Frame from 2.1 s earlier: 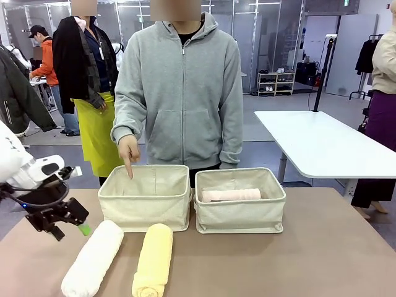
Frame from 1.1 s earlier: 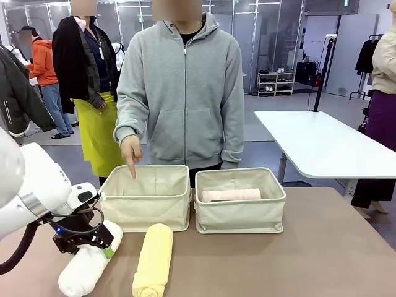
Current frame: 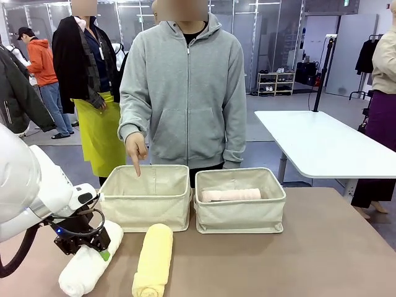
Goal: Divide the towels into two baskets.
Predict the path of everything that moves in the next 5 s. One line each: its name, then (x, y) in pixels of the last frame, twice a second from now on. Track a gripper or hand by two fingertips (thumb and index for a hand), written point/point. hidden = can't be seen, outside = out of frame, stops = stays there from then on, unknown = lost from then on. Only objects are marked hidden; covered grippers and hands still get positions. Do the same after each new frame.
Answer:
rolled white towel: (91, 258) (95, 252) (96, 232) (106, 209) (119, 187) (130, 172) (138, 172) (144, 182) (149, 199) stops
human hand on the left: (142, 157)/(139, 176) (144, 157)/(140, 176) (145, 156)/(141, 175) (146, 157)/(142, 175) (146, 157)/(142, 176) (144, 158)/(140, 175) (142, 160)/(137, 174) (144, 173)/(139, 180) (139, 175)/(134, 183) stops
human hand on the right: (224, 181)/(228, 189) (225, 181)/(230, 189) (226, 181)/(231, 188) (226, 180)/(230, 188) (226, 180)/(230, 187) (224, 180)/(229, 187) (222, 181)/(226, 188) (217, 182)/(221, 189) stops
robot's left gripper: (102, 260)/(93, 260) (106, 254)/(96, 256) (107, 235)/(102, 232) (109, 232)/(108, 226) (110, 193)/(114, 183) (132, 183)/(136, 175) (142, 178)/(145, 171) (142, 188)/(147, 174) (142, 185)/(147, 169) stops

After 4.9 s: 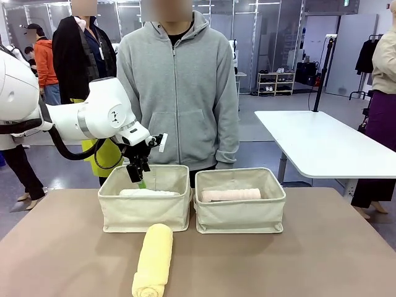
human hand on the left: (139, 176)/(134, 183) (140, 177)/(135, 184) (143, 178)/(138, 185) (146, 178)/(141, 185) (153, 177)/(148, 184) (157, 171)/(152, 178) (156, 160)/(151, 170) (159, 155)/(153, 171) (157, 153)/(151, 169) (152, 153)/(148, 168) (146, 155)/(143, 170)
human hand on the right: (217, 182)/(221, 189) (218, 182)/(222, 189) (220, 181)/(224, 189) (222, 181)/(226, 188) (228, 181)/(232, 188) (238, 182)/(242, 189) (246, 182)/(250, 190) (247, 182)/(251, 189) (245, 182)/(249, 189) (236, 182)/(240, 190) (227, 180)/(232, 188)
robot's left gripper: (143, 186)/(148, 170) (142, 178)/(145, 164) (86, 157)/(87, 153) outside/(5, 173) outside outside outside outside outside (19, 197)/(14, 211) (83, 214)/(68, 227)

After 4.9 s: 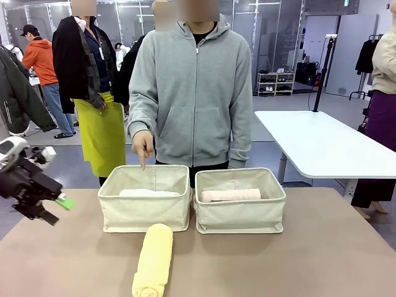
rolled yellow towel: (153, 262) (153, 262) (153, 262) (153, 262) (154, 262) (155, 262) (155, 262) (156, 262) (146, 239) (117, 211) (98, 196)
human hand on the left: (147, 155)/(144, 170) (145, 157)/(141, 174) stops
robot's left gripper: (73, 210)/(59, 223) (113, 230)/(96, 242) (139, 245)/(119, 257) (157, 249)/(134, 261) (159, 256)/(134, 265) (166, 257)/(140, 264) (171, 262)/(150, 266) (166, 264)/(156, 266) (161, 241)/(151, 243) (127, 213)/(121, 212) (90, 199)/(94, 195)

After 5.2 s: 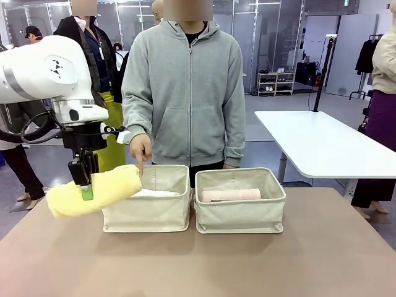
rolled yellow towel: (94, 191) (113, 179) (132, 168) (143, 176) hidden hidden hidden hidden hidden hidden hidden
human hand on the left: (144, 158)/(141, 176) (145, 158)/(141, 175) (146, 158)/(142, 174) (144, 172)/(139, 179) (140, 175)/(135, 183) (135, 176)/(130, 183) (137, 177)/(132, 184) (140, 177)/(135, 185) (144, 178)/(139, 185) stops
human hand on the right: (223, 178)/(227, 186) (222, 178)/(226, 185) (221, 177)/(225, 184) (218, 178)/(222, 186) (213, 181)/(217, 189) (210, 181)/(214, 189) (211, 180)/(215, 188) (212, 180)/(216, 187) (215, 179)/(220, 186) stops
robot's left gripper: (89, 199)/(93, 195) (100, 171)/(106, 165) (124, 171)/(129, 166) (134, 180)/(142, 171) (131, 180)/(141, 167) (132, 182)/(143, 169) (132, 182)/(143, 169) (121, 174)/(131, 161) (62, 157)/(69, 149) outside outside

